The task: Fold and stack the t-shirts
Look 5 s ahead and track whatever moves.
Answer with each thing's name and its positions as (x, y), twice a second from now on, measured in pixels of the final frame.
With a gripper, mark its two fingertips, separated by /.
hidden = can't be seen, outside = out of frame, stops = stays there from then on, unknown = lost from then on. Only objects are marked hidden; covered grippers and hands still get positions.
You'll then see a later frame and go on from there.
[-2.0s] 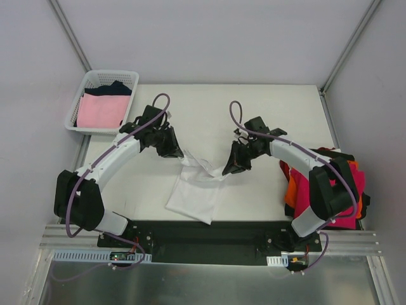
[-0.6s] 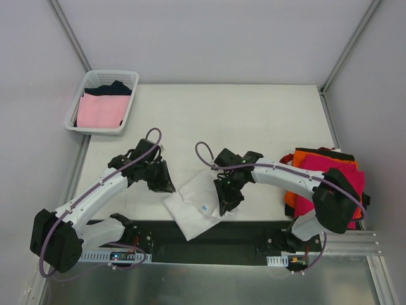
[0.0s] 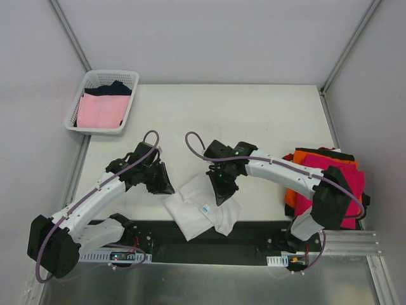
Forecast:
white t-shirt: (202, 207) (204, 202) (206, 198) (208, 190) (207, 182) stops
robot's left gripper: (172, 191)/(174, 191) (172, 207)/(173, 207) (179, 204)/(180, 204) (207, 190)/(207, 190) (232, 171)/(232, 171) (218, 170)/(219, 170) (181, 159)/(192, 158) (186, 160)/(191, 159) (189, 163)/(198, 162) (196, 166)/(202, 165) (201, 158)/(203, 158)
robot's right gripper: (218, 204)/(218, 204) (213, 204)/(213, 204) (212, 196)/(212, 196) (216, 169)/(216, 169) (215, 154)/(218, 155) (230, 173)/(239, 175) (235, 184)/(248, 187) (233, 183)/(244, 186) (231, 179)/(241, 182) (233, 179)/(238, 181) (234, 174)/(235, 174)

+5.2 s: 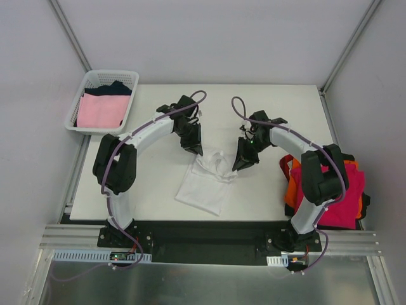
robot's left gripper: (201, 154)/(203, 154) (197, 159)/(200, 159) (193, 166)/(200, 165) (191, 171)/(199, 170) (193, 171)/(200, 170) (197, 170)/(197, 170) (195, 169)/(200, 168) (196, 166)/(201, 165) (196, 166)/(201, 165) (195, 168)/(200, 168) (199, 166)/(200, 166)
robot's right gripper: (233, 170)/(235, 170) (231, 172)/(233, 173) (231, 173)/(232, 174) (230, 174)/(231, 175) (227, 176)/(228, 176) stops

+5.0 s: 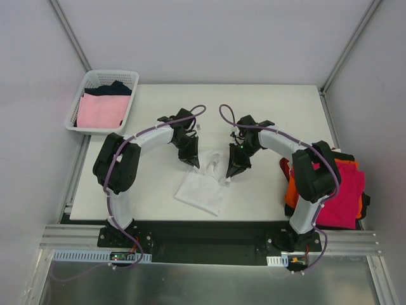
white t-shirt: (206, 182) (204, 182) (204, 185) (203, 189) (203, 191) (202, 193) (199, 195) (200, 197) (200, 197) (201, 193) (205, 177)
robot's left gripper: (199, 166)/(200, 166) (201, 159)/(201, 159) (195, 166)/(196, 166) (191, 171)/(192, 171) (185, 181)/(186, 180) (180, 193)/(181, 193) (175, 201)/(179, 201) (172, 188)/(191, 184) (186, 189)/(187, 189) (193, 182)/(193, 182) (197, 164)/(197, 164)
robot's right gripper: (227, 177)/(228, 177) (226, 175)/(227, 175) (231, 180)/(231, 180) (235, 192)/(236, 192) (232, 201)/(233, 201) (229, 211)/(229, 211) (214, 217)/(224, 216) (219, 202)/(223, 202) (214, 201)/(214, 201) (203, 197)/(203, 197) (223, 171)/(223, 171)

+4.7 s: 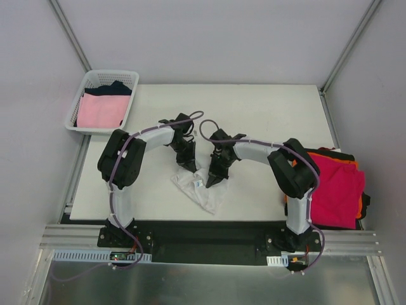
white t-shirt: (203, 184) (206, 171) (207, 170) (207, 170) (207, 170) (206, 169) (206, 169) (206, 169) (199, 167) (192, 166) (178, 164)
robot's left gripper: (196, 171)/(196, 171) (197, 164)/(197, 164) (201, 152)/(204, 150) (198, 154)/(199, 154) (189, 158)/(190, 158) (175, 165)/(180, 163) (182, 144)/(187, 141) (207, 155)/(208, 155) (201, 169)/(202, 169) (187, 165)/(188, 165) (173, 165)/(174, 165)
robot's right gripper: (207, 186)/(207, 186) (228, 168)/(228, 168) (232, 164)/(232, 164) (233, 160)/(233, 160) (234, 160)/(234, 160) (227, 160)/(239, 167) (236, 152)/(243, 158) (237, 154)/(244, 158) (238, 160)/(246, 165) stops

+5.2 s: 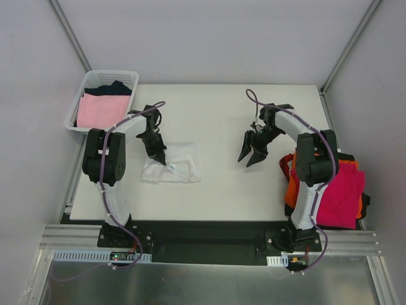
white t-shirt: (172, 163) (168, 163) (168, 163) (168, 163) (164, 164) (151, 168) (147, 169) stops
robot's left gripper: (165, 163)/(165, 163) (154, 165)/(155, 165) (159, 147)/(160, 147) (178, 157)/(178, 157) (170, 164)/(171, 163) (157, 168)/(158, 168) (155, 167)/(157, 167) (147, 136)/(167, 127) (161, 125)/(177, 112) (161, 137)/(176, 120) (153, 124)/(168, 106)
robot's right gripper: (239, 161)/(247, 166) (239, 161)/(247, 165) (238, 158)/(246, 163) (239, 155)/(246, 160) (239, 155)/(247, 159) (239, 155)/(247, 160) (239, 155)/(246, 160) (236, 146)/(241, 149) (239, 135)/(242, 138) (251, 146)/(255, 149) (255, 143)/(258, 144)

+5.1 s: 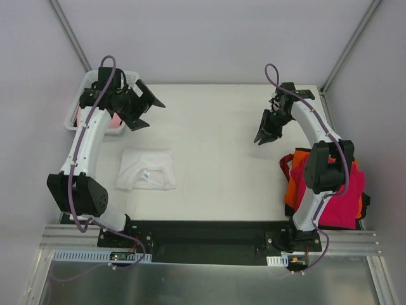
robot's left gripper: (149, 123)/(164, 105) (144, 128)/(159, 111) (103, 132)/(125, 118) (90, 116)/(113, 104) (75, 67)/(105, 52) (28, 103)/(58, 79) (44, 126)/(71, 104) (110, 103)/(138, 96) (149, 124)/(171, 120) (164, 137)/(185, 138) (181, 139)/(182, 139)
robot's right gripper: (255, 142)/(259, 144) (257, 131)/(280, 131) (279, 118)/(306, 118) (269, 113)/(294, 109) (267, 109)/(291, 104) (262, 111)/(286, 106) (260, 120)/(284, 117) (266, 128)/(290, 126) (270, 129)/(294, 128) (308, 154)/(313, 155) (322, 173)/(322, 173)

